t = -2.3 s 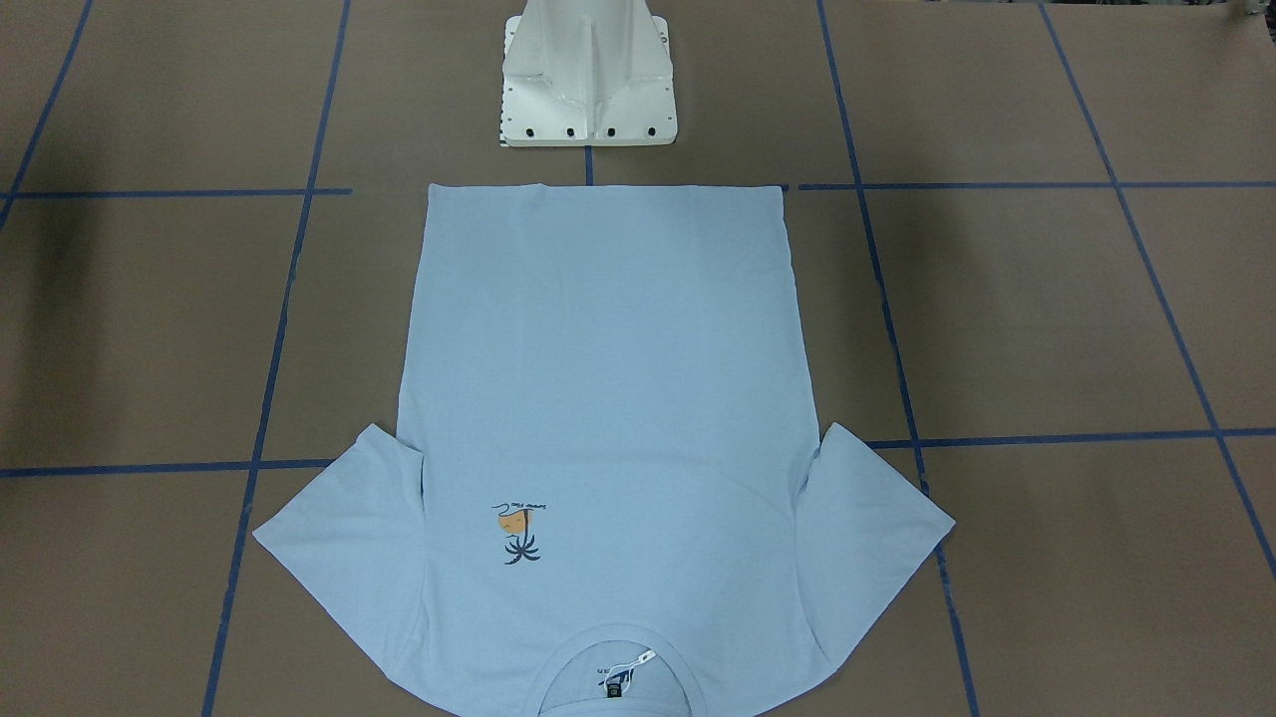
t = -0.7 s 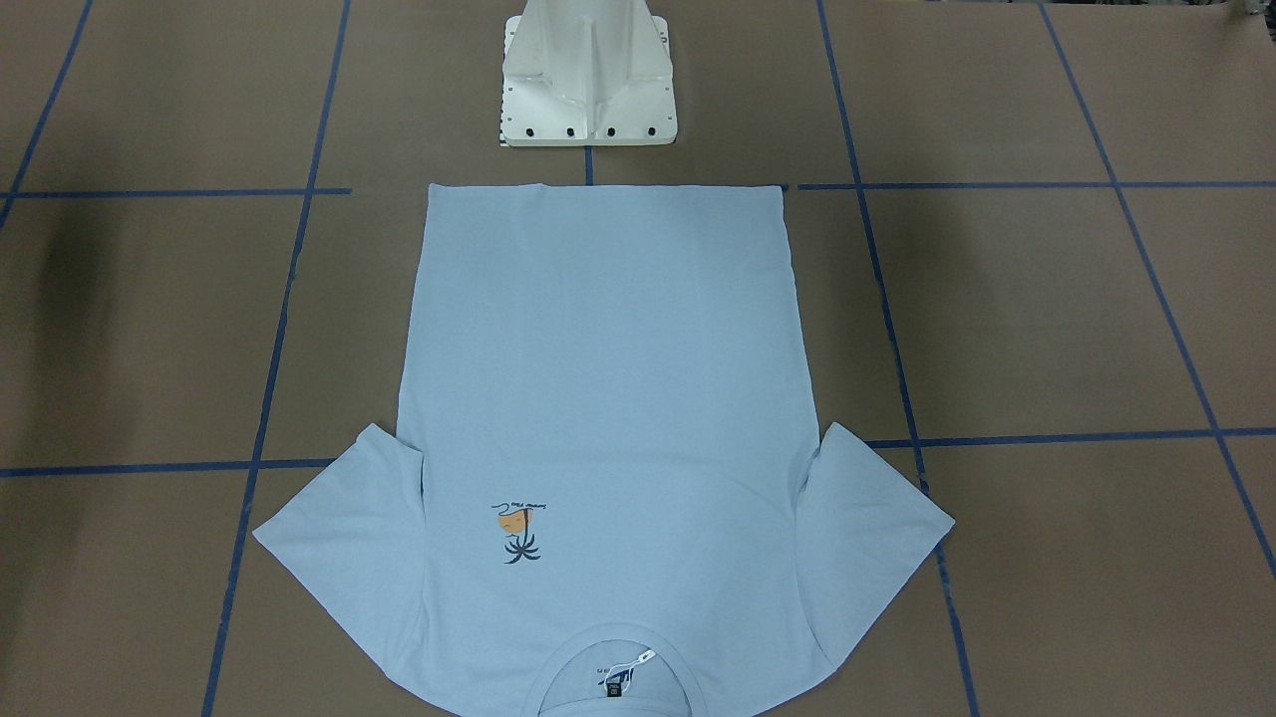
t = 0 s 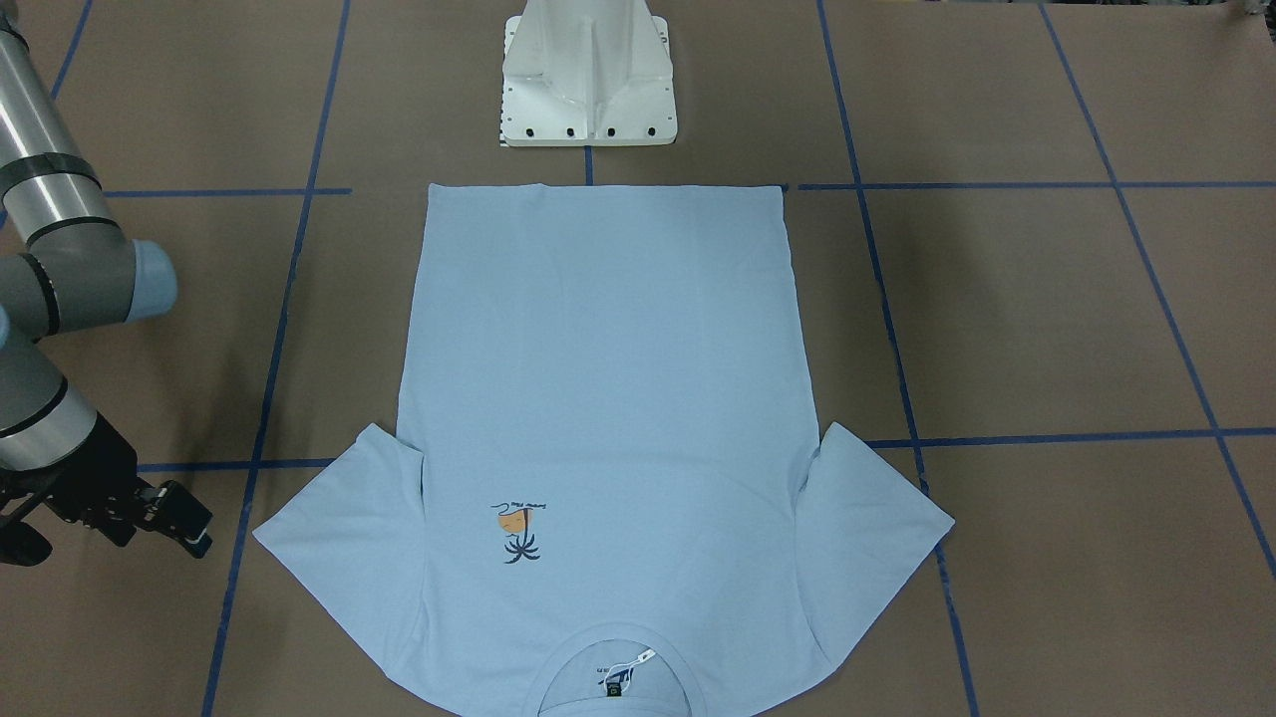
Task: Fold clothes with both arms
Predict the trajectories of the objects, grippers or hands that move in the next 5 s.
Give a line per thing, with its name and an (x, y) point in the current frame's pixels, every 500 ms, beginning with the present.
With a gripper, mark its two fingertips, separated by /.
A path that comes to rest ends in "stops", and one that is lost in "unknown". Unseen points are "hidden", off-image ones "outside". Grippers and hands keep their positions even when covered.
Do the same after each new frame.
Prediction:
robot's left gripper: outside outside outside outside outside outside outside outside outside/(1266, 328) (1117, 431)/(1051, 408) (1008, 499)/(943, 486)
robot's right gripper: (200, 548)/(129, 539) (264, 573)/(200, 555) (283, 560)/(226, 542) (279, 553)/(245, 542) (272, 545)/(249, 538) (289, 532)/(289, 532) (406, 541)/(406, 541) (468, 565)/(467, 564) (532, 551)/(485, 539) (459, 498)/(395, 488) (377, 415)/(318, 413)

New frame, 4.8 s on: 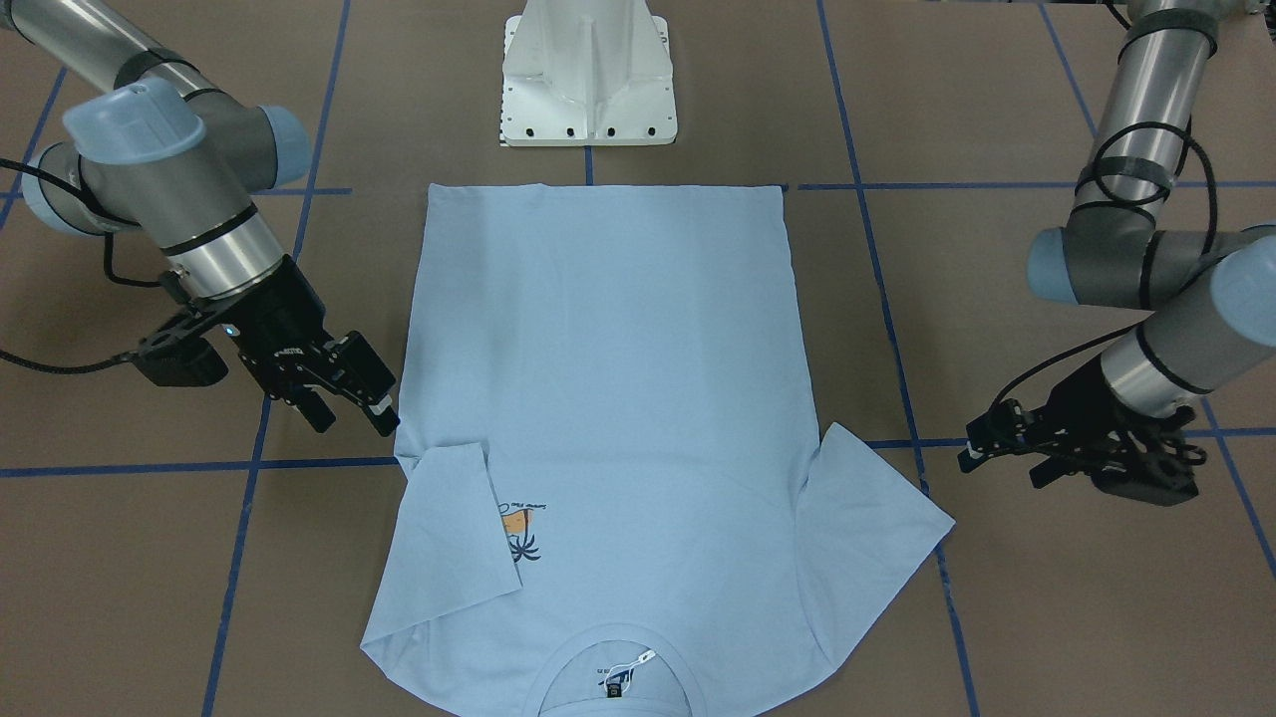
robot's left gripper: (1035, 480)/(968, 465) (986, 514)/(926, 502) (970, 523)/(919, 514) (964, 524)/(922, 517) (956, 524)/(922, 518) (949, 523)/(916, 517) (923, 524)/(913, 522) (827, 499)/(825, 498) (715, 498)/(713, 497) (698, 496)/(672, 495) (679, 385)/(621, 373)
robot's right gripper: (397, 439)/(337, 435) (358, 399)/(301, 398) (356, 396)/(299, 395) (357, 397)/(300, 396) (357, 397)/(300, 397) (355, 397)/(298, 396) (353, 395)/(296, 395) (354, 392)/(297, 393) (349, 393)/(292, 393) (351, 391)/(294, 390) (406, 311)/(352, 311)

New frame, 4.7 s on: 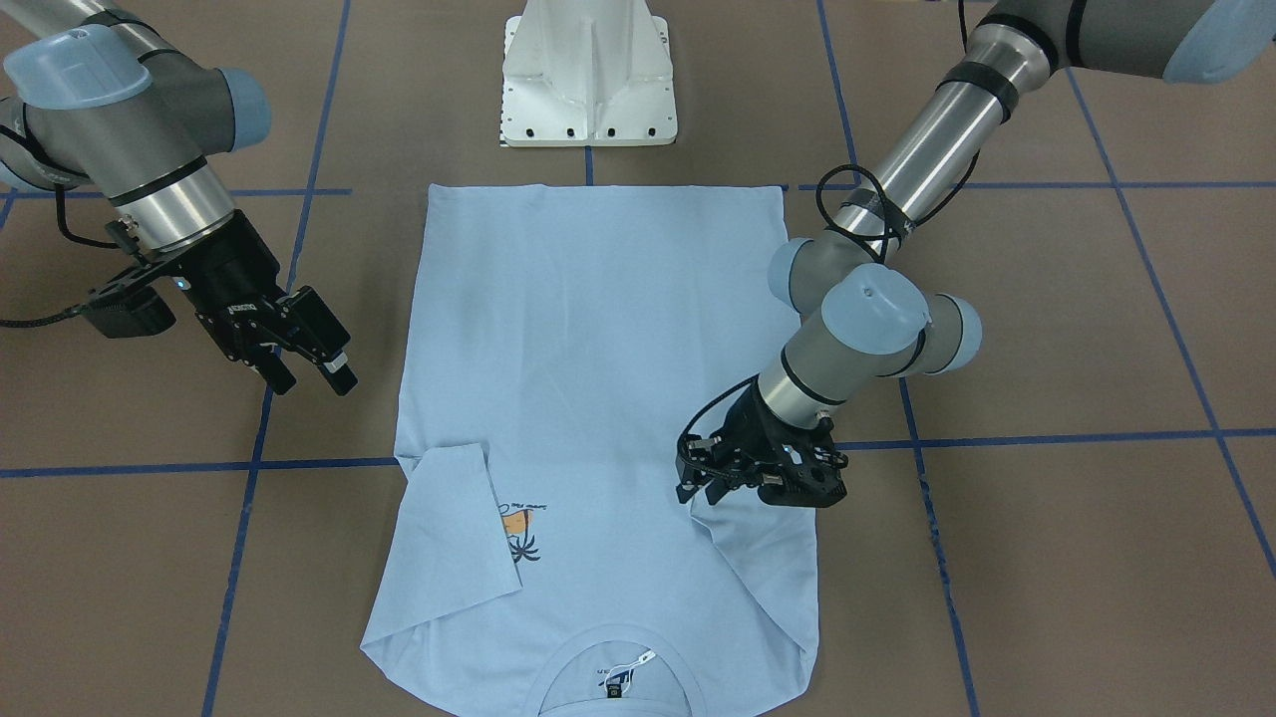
robot's left gripper: (681, 462)/(634, 458) (695, 343)/(640, 326) (751, 275)/(702, 249) (763, 274)/(714, 249) (766, 272)/(717, 248) (774, 270)/(726, 246) (779, 271)/(731, 248) (780, 272)/(732, 250) (777, 264)/(729, 245) (786, 228)/(733, 222) (784, 203)/(733, 207)
robot's right gripper: (363, 378)/(306, 378) (428, 260)/(374, 261) (467, 176)/(416, 168) (466, 183)/(421, 174) (457, 191)/(416, 181) (453, 195)/(417, 186) (446, 198)/(425, 193) (433, 197)/(432, 196) (437, 183)/(436, 183) stops

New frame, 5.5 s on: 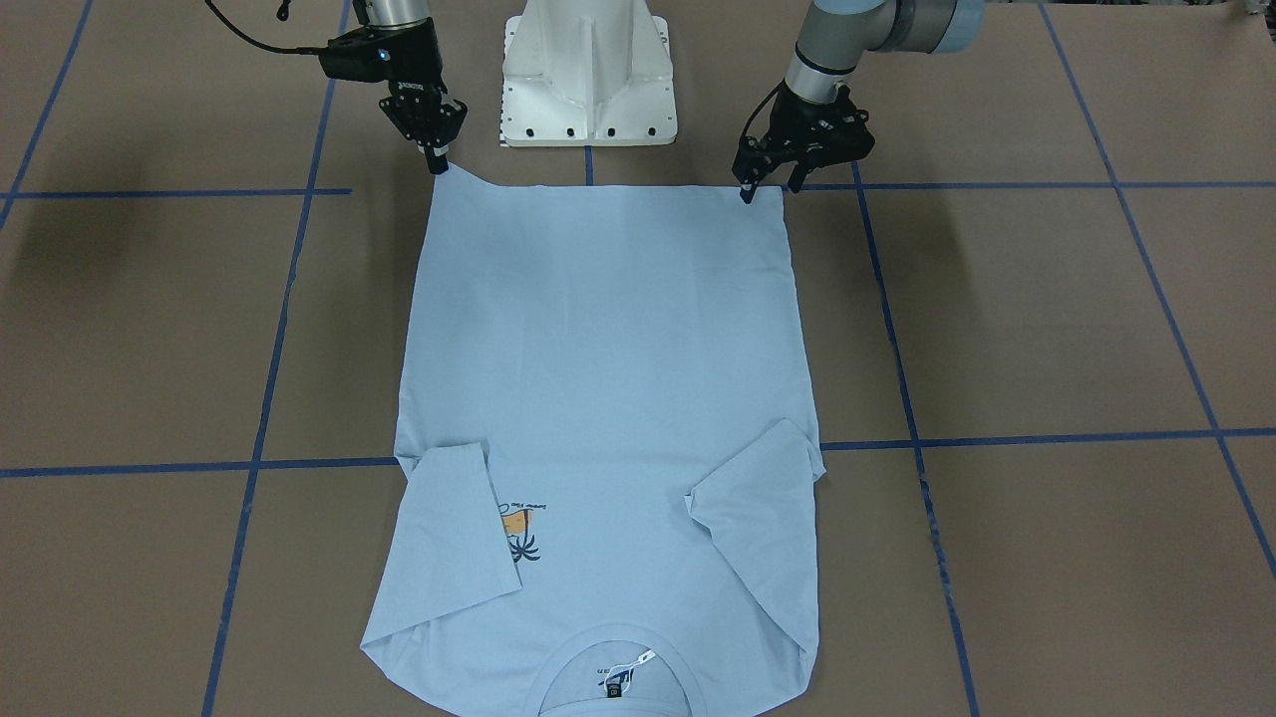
light blue T-shirt: (604, 458) (604, 458) (604, 458) (603, 455) (602, 449) (600, 444) (600, 461) (600, 486) (600, 508) (600, 524) (601, 529)
robot's left gripper: (789, 194)/(743, 203) (787, 196)/(747, 205) (784, 197)/(749, 205) (777, 199)/(754, 204) (758, 185)/(757, 185) (736, 163)/(735, 163) (735, 162)/(734, 162) (772, 268)/(771, 268) (806, 411)/(805, 411) (823, 497)/(822, 497) (818, 531)/(817, 531)
robot's right gripper: (441, 174)/(440, 174) (442, 173)/(441, 173) (442, 173)/(441, 173) (442, 174)/(441, 174) (442, 172)/(441, 172) (420, 158)/(419, 158) (410, 156)/(409, 156) (374, 258)/(373, 258) (338, 428)/(337, 427) (341, 534)/(340, 534) (346, 562)/(345, 561)

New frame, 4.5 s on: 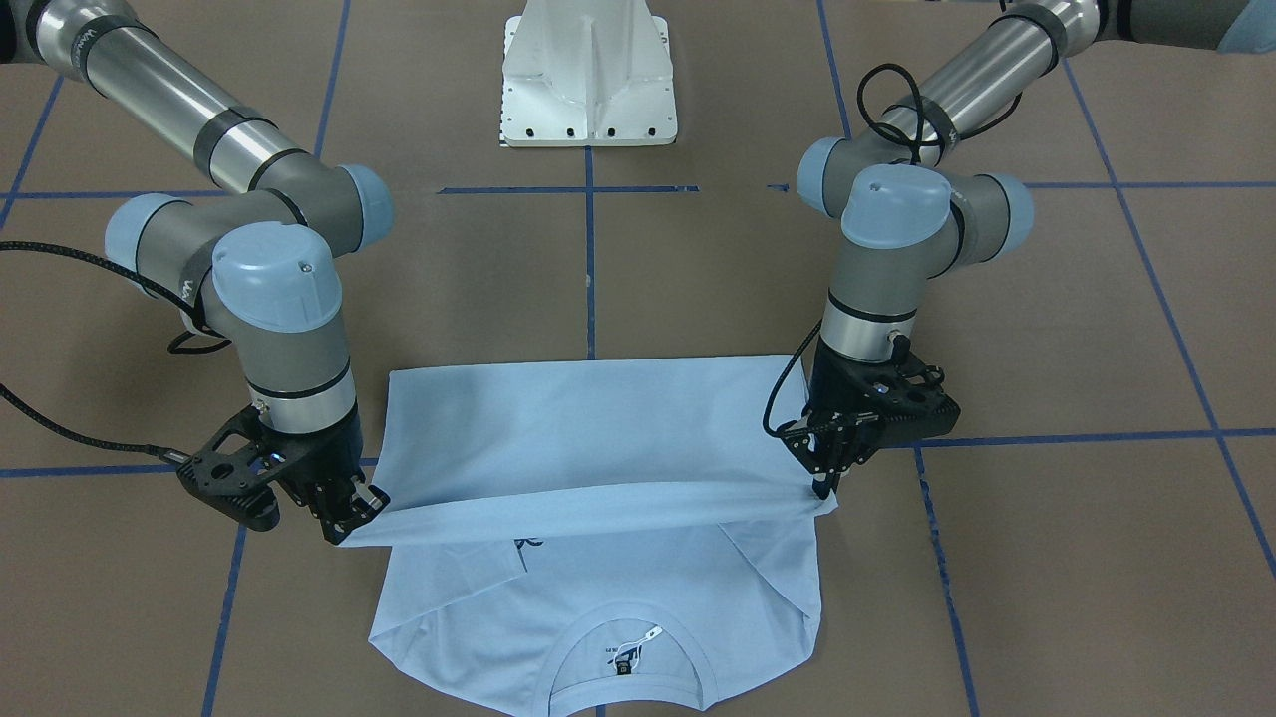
light blue T-shirt: (600, 526) (601, 529) (602, 532) (602, 534) (602, 534) (602, 534) (602, 534) (602, 534) (602, 533) (558, 466) (516, 398)
robot's left gripper: (822, 502)/(822, 502) (819, 532)/(818, 532) (832, 544)/(831, 544) (842, 549)/(838, 550) (863, 551)/(843, 556) (849, 529)/(828, 534) (849, 523)/(827, 527) (848, 522)/(827, 527) (847, 522)/(825, 526) (844, 520)/(821, 525) (825, 507)/(802, 510)
robot's right gripper: (341, 539)/(340, 539) (346, 562)/(345, 562) (354, 573)/(353, 573) (361, 592)/(357, 590) (388, 590)/(346, 568) (392, 453)/(345, 428) (419, 410)/(376, 385) (423, 407)/(382, 384) (408, 402)/(395, 394) (397, 375)/(397, 375) (383, 192)/(383, 192)

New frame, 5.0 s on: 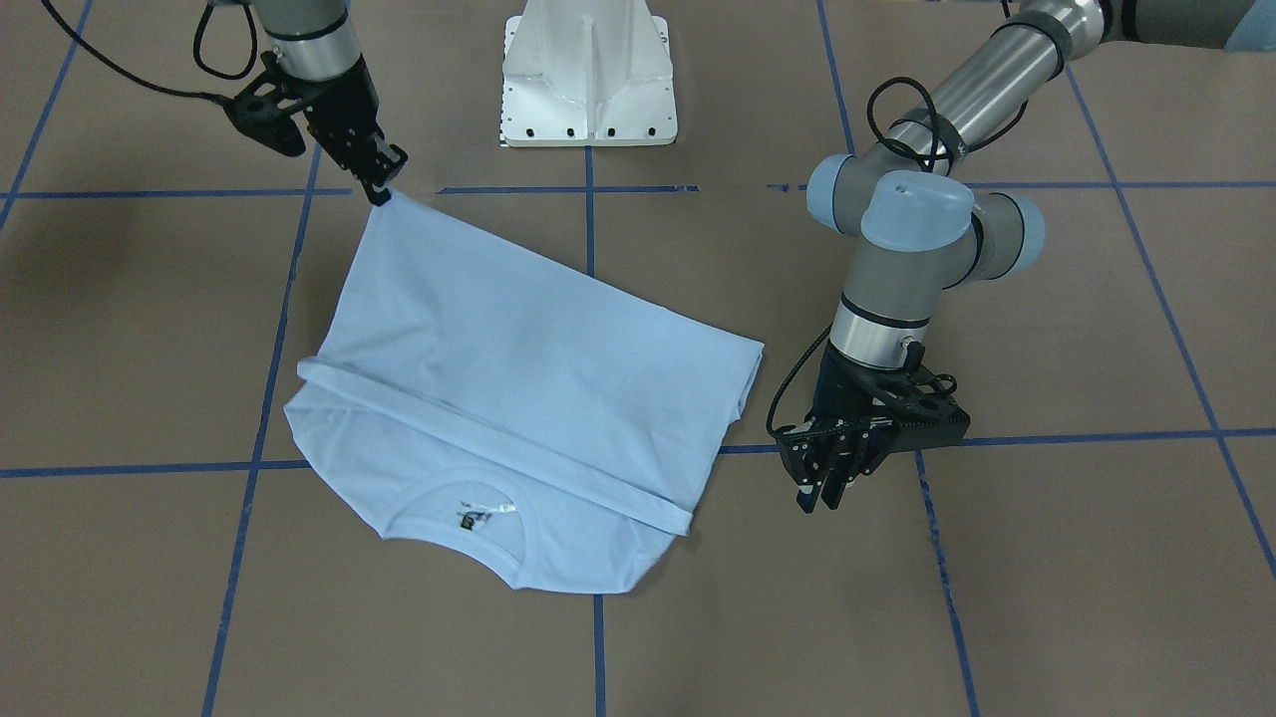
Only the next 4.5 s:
light blue T-shirt: (518, 404) (489, 328) (486, 321) (486, 321) (486, 321) (486, 321) (486, 321) (501, 326) (533, 348) (547, 388)
robot's left gripper: (827, 508)/(804, 512) (800, 473)/(778, 475) (746, 367)/(724, 370) (708, 288)/(685, 295) (711, 301)/(689, 309) (717, 307)/(694, 315) (717, 312)/(697, 319) (717, 327)/(716, 327) (761, 401)/(760, 401) (730, 532)/(729, 533)
robot's right gripper: (383, 208)/(383, 207) (402, 84)/(384, 75) (418, 109)/(366, 83) (425, 199)/(372, 169) (426, 210)/(373, 180) (425, 215)/(372, 183) (424, 220)/(371, 188) (423, 225)/(370, 193) (430, 224)/(378, 193) (461, 225)/(408, 201)

